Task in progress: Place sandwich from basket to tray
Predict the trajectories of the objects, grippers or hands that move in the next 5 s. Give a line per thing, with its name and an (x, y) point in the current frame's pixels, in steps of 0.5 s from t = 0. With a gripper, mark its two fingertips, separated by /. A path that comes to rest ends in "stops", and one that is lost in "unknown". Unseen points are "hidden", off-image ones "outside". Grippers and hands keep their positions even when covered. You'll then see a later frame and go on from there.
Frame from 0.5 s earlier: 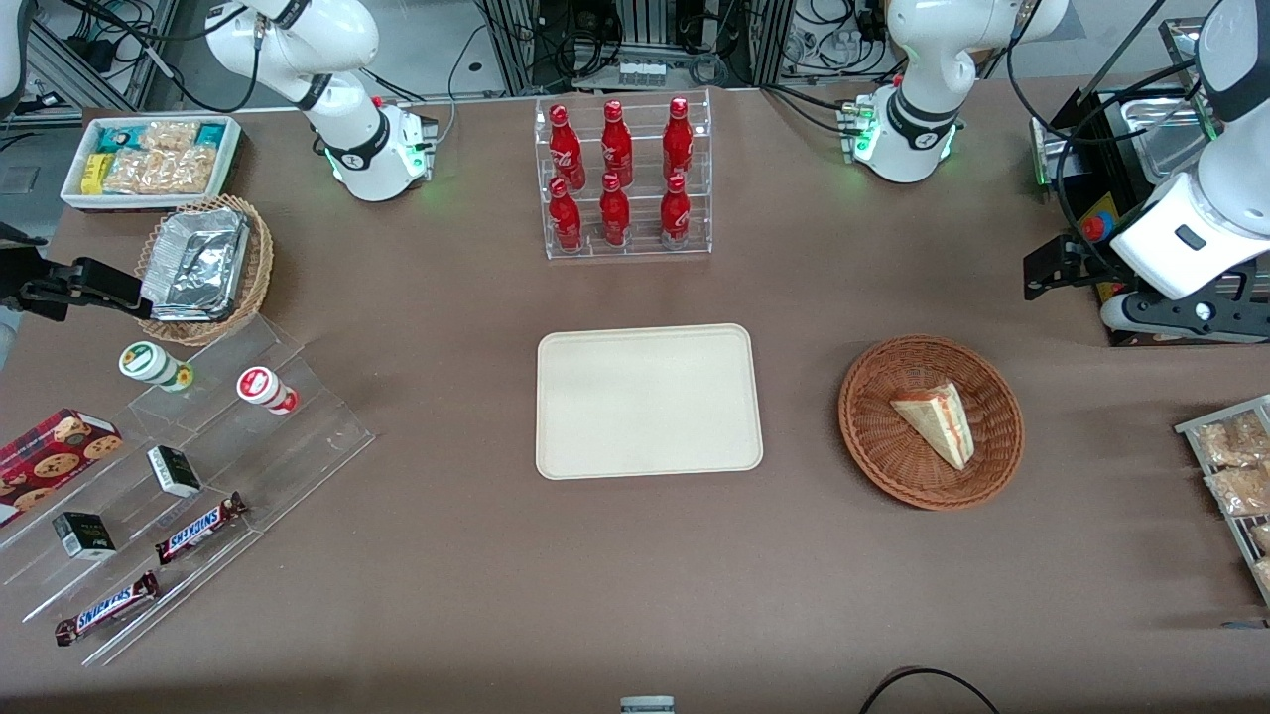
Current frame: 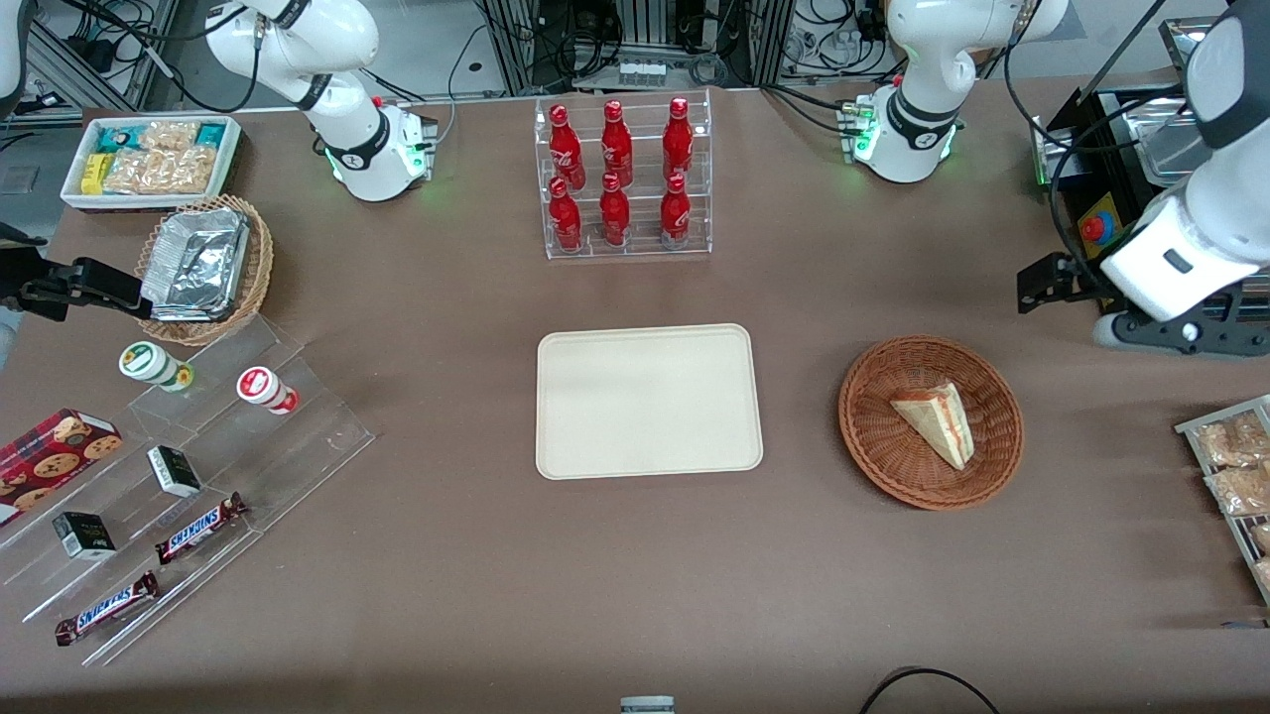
triangular sandwich: (939, 422) (939, 422) (939, 422) (939, 422) (939, 422) (939, 422) (939, 422) (940, 425) (927, 429) (844, 429) (724, 423)
gripper: (1024, 306)/(1104, 315) (974, 362)/(1042, 369) (940, 388)/(1000, 387) (927, 404)/(977, 385) (933, 417)/(965, 379) (926, 419)/(956, 379) (918, 419)/(947, 381) (925, 411)/(936, 397) (927, 408)/(933, 402) (839, 398)/(847, 394) (718, 384)/(726, 382)

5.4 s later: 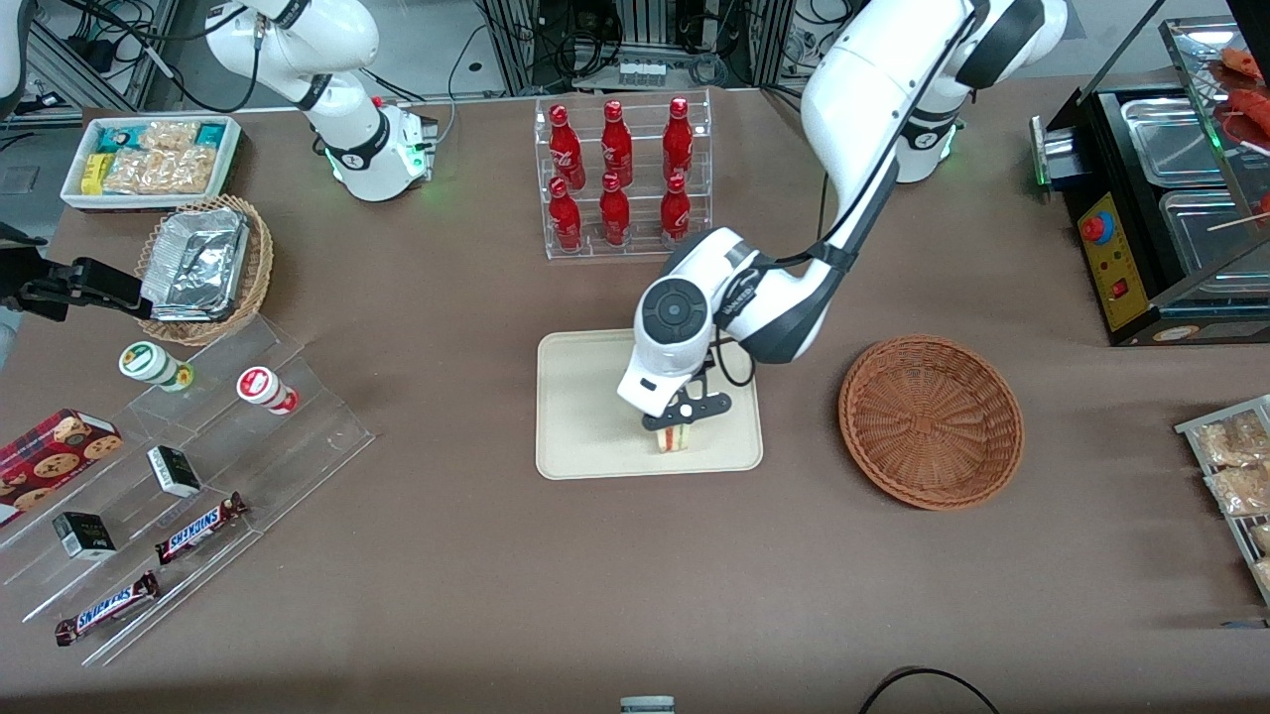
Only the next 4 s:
gripper: (665, 383)/(674, 380) (642, 380)/(650, 378) (642, 381)/(651, 377) (619, 391)/(661, 376) (623, 391)/(679, 374) (706, 400)/(768, 378) (763, 414)/(827, 393) (812, 420)/(880, 399) (950, 366)/(1026, 369)

